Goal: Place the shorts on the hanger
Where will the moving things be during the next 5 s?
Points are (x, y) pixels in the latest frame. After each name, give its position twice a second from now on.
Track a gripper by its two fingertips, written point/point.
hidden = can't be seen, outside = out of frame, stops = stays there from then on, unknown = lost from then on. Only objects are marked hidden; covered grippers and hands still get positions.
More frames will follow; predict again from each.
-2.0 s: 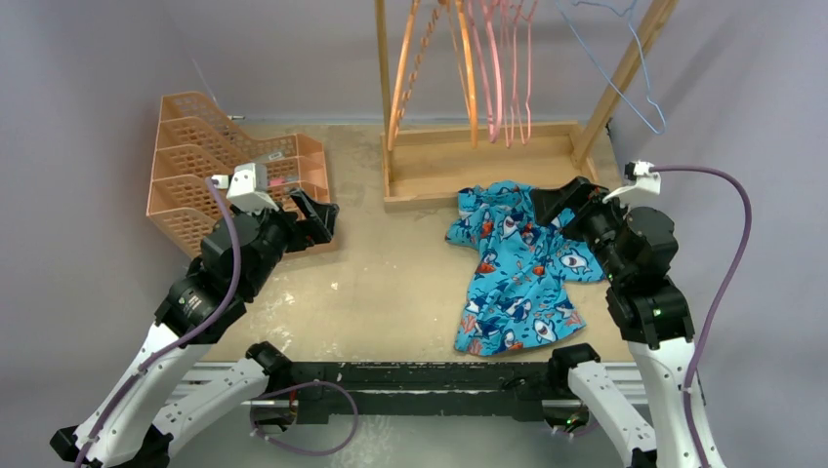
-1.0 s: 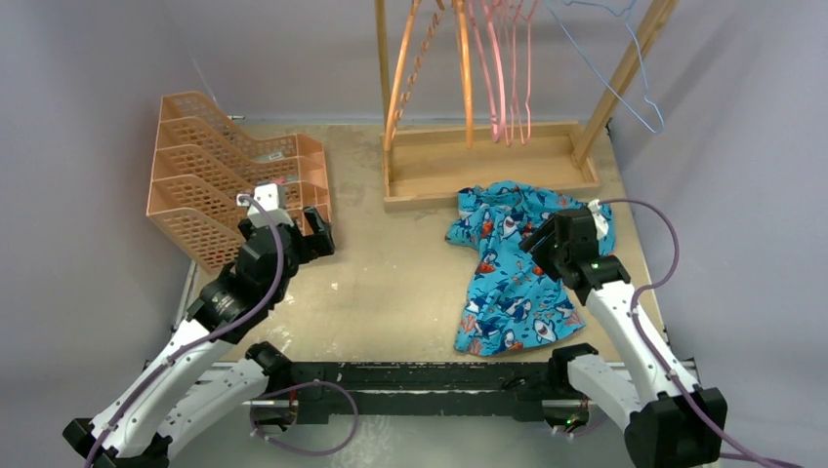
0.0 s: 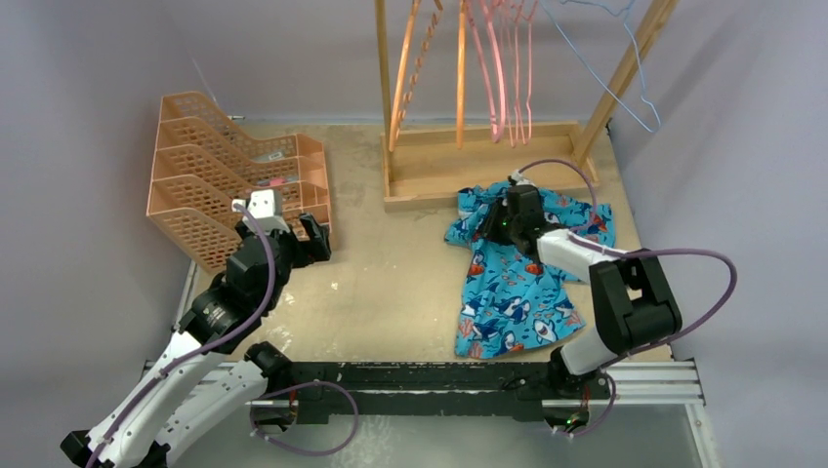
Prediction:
blue shark-print shorts: (523, 264) (499, 275) (469, 285) (462, 287) (459, 288) (459, 288) (459, 293) (459, 308) (454, 311) (453, 307) (453, 304)
robot's left gripper: (286, 230)/(326, 226) (279, 236)/(312, 228) (305, 246)/(332, 235) (346, 246)/(367, 234) (374, 252)/(395, 242) (370, 248)/(391, 240) (357, 211)/(381, 218) (376, 225)/(387, 260) (373, 228)/(391, 248) (355, 248)/(376, 251) (363, 250)/(383, 250)
robot's right gripper: (478, 230)/(485, 232) (430, 234)/(430, 234) (398, 264)/(406, 261) (421, 251)/(436, 248) (457, 225)/(475, 228) (462, 228)/(465, 229) (437, 225)/(437, 225) (421, 256)/(421, 256) (435, 244)/(435, 244) (434, 231)/(434, 231) (433, 231)/(433, 231)

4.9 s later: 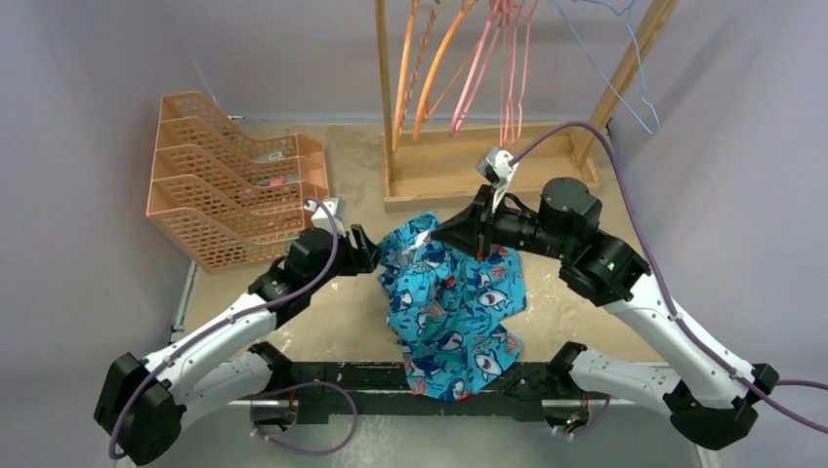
blue shark-print shorts: (453, 305) (452, 296) (401, 199) (402, 245) (399, 262) stops
robot's left gripper: (361, 250)/(382, 250) (371, 246)/(372, 246) (299, 123)/(301, 123) (326, 209)/(328, 209) (346, 229)/(348, 229) (357, 249)/(358, 250) stops
robot's right gripper: (433, 231)/(433, 231) (440, 218)/(440, 218) (474, 143)/(474, 143) (466, 226)/(471, 224) (461, 175)/(481, 171) (505, 114)/(534, 114) (512, 108)/(527, 108) (514, 108)/(524, 109) (522, 107)/(529, 107) (529, 102)/(532, 103) (528, 98)/(528, 98)

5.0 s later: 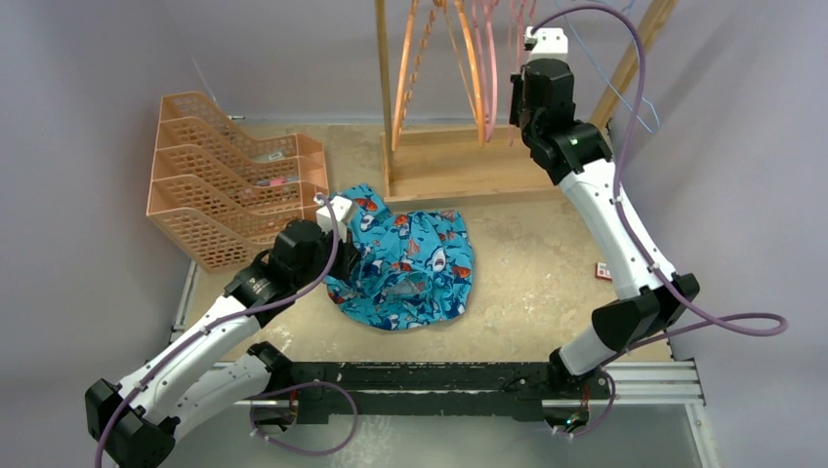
thin pink wire hanger: (528, 54) (542, 54) (566, 80) (564, 171) (466, 237) (446, 252) (450, 256) (449, 264) (432, 266) (442, 263) (441, 261)
robot's left gripper: (361, 252)/(362, 253) (361, 253)/(363, 254) (360, 252)/(361, 252) (353, 237)/(354, 238) (357, 218)/(358, 218) (355, 221)/(357, 221) (351, 216)/(352, 216) (351, 214)/(352, 214) (355, 209)/(357, 209) stops
robot's right gripper: (527, 97)/(527, 97) (542, 78)/(542, 78) (561, 124)/(561, 124) (555, 210)/(555, 210) (484, 275)/(484, 275) (468, 295)/(468, 295) (482, 304)/(482, 304) (492, 315)/(492, 315) (476, 306)/(476, 306) (488, 296)/(488, 296) (489, 293)/(489, 293)

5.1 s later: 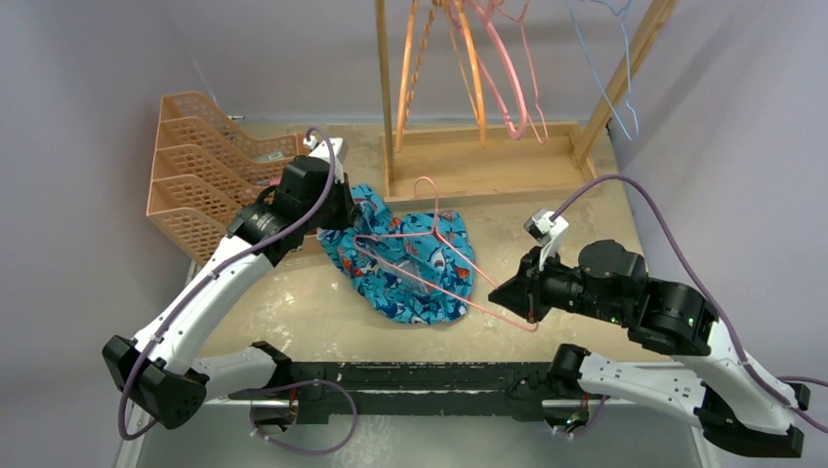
blue shark-print shorts: (401, 257) (400, 257) (399, 257) (399, 257) (399, 258) (400, 254) (402, 247) (401, 233) (391, 216) (389, 223) (381, 240)
thin pink wire hanger: (441, 261) (444, 258) (444, 252) (442, 243) (438, 234) (428, 227) (414, 221) (417, 207) (419, 199) (415, 209) (403, 223)
robot's left gripper: (357, 211)/(358, 211) (356, 216)/(357, 216) (353, 217)/(355, 217) (352, 217)/(353, 217) (351, 216)/(353, 216) (362, 214)/(363, 214) (381, 185)/(382, 185) (385, 194)/(394, 201) (336, 174)/(357, 210) (345, 182)/(356, 223) (337, 170)/(343, 204)
robot's right gripper: (489, 292)/(489, 292) (494, 288)/(494, 288) (494, 277)/(494, 277) (489, 272)/(489, 272) (489, 261)/(489, 261) (481, 275)/(481, 275) (460, 255)/(460, 255) (462, 247)/(462, 247) (462, 243)/(462, 243) (463, 248)/(463, 248) (455, 266)/(455, 266)

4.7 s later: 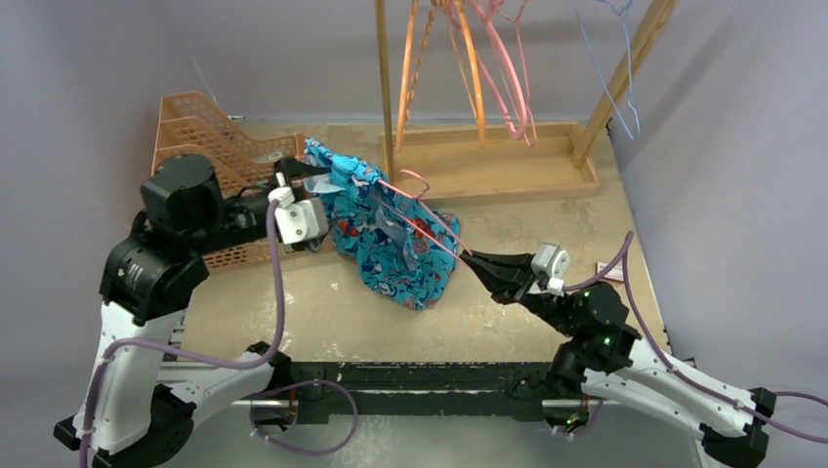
blue shark-print shorts: (387, 226) (377, 249) (364, 258) (353, 264) (356, 255) (361, 243) (362, 240) (362, 242) (360, 247) (374, 253) (380, 262)
thin pink wire hanger: (408, 215) (400, 230) (395, 234) (396, 233) (403, 198) (396, 159) (387, 146) (384, 146) (383, 151) (385, 201) (390, 216)
robot's left gripper: (334, 171)/(346, 213) (349, 182)/(352, 209) (360, 207)/(360, 214) (367, 215)/(367, 219) (365, 187)/(366, 191) (352, 164)/(354, 166) (350, 163)/(352, 166) (351, 169)/(353, 172) (350, 175)/(352, 177) (346, 208)/(348, 211) (348, 215)/(350, 218)
robot's right gripper: (460, 253)/(460, 253) (454, 267)/(454, 267) (449, 264)/(449, 264) (451, 257)/(451, 255) (485, 237)/(500, 222) (452, 235)/(466, 232) (418, 234)/(433, 233) (424, 224)/(432, 225) (428, 227)/(428, 227) (480, 181)/(480, 181) (503, 198)/(503, 198)

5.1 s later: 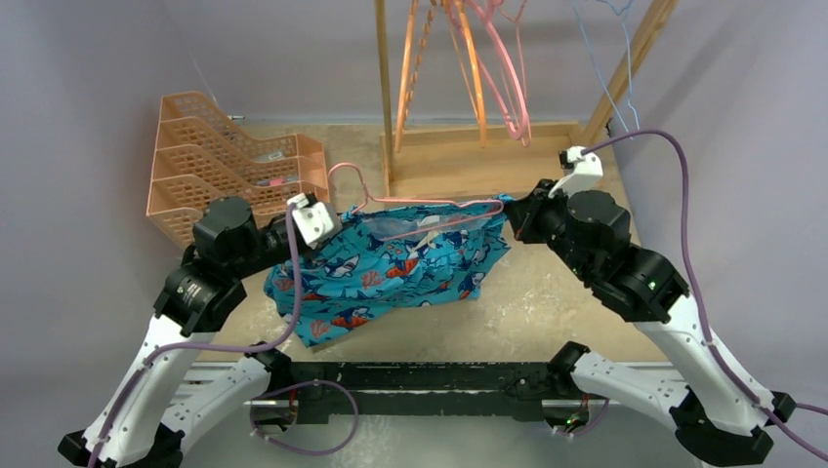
blue shark-print shorts: (382, 265) (382, 270) (382, 275) (384, 280) (384, 284) (386, 285) (397, 291) (404, 292) (412, 293) (421, 295) (436, 312)
thin pink wire hanger: (392, 220) (393, 229) (395, 239) (398, 247) (402, 251) (403, 250) (410, 260) (429, 269) (443, 268) (450, 258) (472, 261)
robot's left gripper: (350, 216)/(352, 220) (353, 218)/(354, 221) (360, 231)/(361, 234) (368, 244)/(369, 247) (373, 249)/(374, 252) (376, 248)/(377, 251) (374, 241)/(376, 251) (365, 237)/(366, 241) (361, 216)/(368, 231) (351, 186)/(371, 212) (353, 190)/(380, 212)
robot's right gripper: (509, 203)/(509, 203) (502, 204)/(502, 204) (462, 225)/(472, 221) (464, 220)/(477, 208) (421, 234)/(427, 222) (398, 241)/(401, 227) (403, 240)/(403, 240) (431, 252)/(431, 252) (444, 252)/(444, 252) (450, 233)/(450, 233) (477, 243)/(477, 243)

